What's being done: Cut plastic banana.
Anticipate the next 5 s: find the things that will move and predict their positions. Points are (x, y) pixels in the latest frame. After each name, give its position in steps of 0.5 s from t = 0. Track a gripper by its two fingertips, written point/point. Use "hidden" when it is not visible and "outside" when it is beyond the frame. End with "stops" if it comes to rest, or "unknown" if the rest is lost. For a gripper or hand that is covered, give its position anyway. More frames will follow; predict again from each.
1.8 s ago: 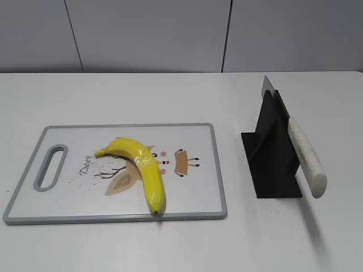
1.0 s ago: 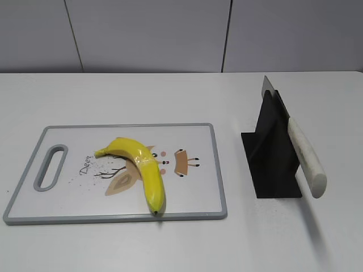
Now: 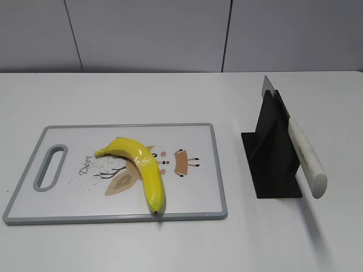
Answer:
knife with white handle: (295, 132) (295, 132) (295, 132) (295, 132) (299, 123) (306, 97) (285, 49) (233, 64) (173, 98) (156, 106) (161, 124)
robot's left gripper: outside outside outside outside outside outside outside outside (56, 65)/(59, 106) (86, 101)/(80, 132) (85, 122)/(85, 122)
robot's right gripper: outside (334, 155)/outside (287, 167)/(323, 166) (285, 177)/(299, 177) (292, 165)/(306, 166) (313, 121)/(327, 121) (293, 72)/(306, 69) (255, 78)/(262, 71) (212, 102)/(212, 93) (205, 104)/(202, 95) (197, 109)/(196, 101)

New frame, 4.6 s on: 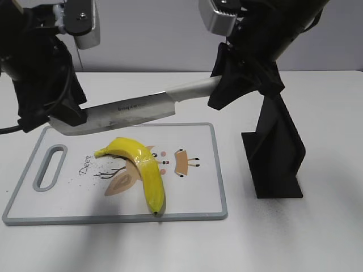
knife with white handle: (155, 107) (162, 127) (169, 147) (167, 130) (161, 88) (172, 84) (197, 69) (272, 46) (304, 62) (303, 89) (302, 99)
robot's left gripper: (87, 103)/(82, 129) (87, 125)/(87, 125) (120, 160)/(120, 160) (112, 142)/(112, 142) (92, 95)/(92, 95) (88, 71)/(92, 107) outside/(20, 100) outside outside outside outside
robot's right gripper: (204, 104)/(202, 95) (198, 112)/(196, 104) (218, 162)/(217, 155) (218, 145)/(217, 138) (218, 94)/(217, 85) (221, 93)/(221, 85) (220, 84)/(226, 79) (275, 59)/(286, 59) (306, 79)/(319, 81) (303, 107)/(315, 109) (303, 122)/(316, 123)

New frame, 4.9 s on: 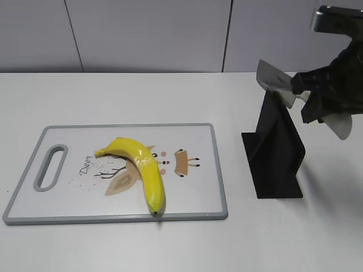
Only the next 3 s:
knife with white handle: (302, 96) (300, 113) (295, 124) (293, 129) stops
robot's right gripper: (304, 116)/(317, 117) (303, 138)/(316, 140) (292, 145)/(336, 147) (355, 171)/outside outside outside outside

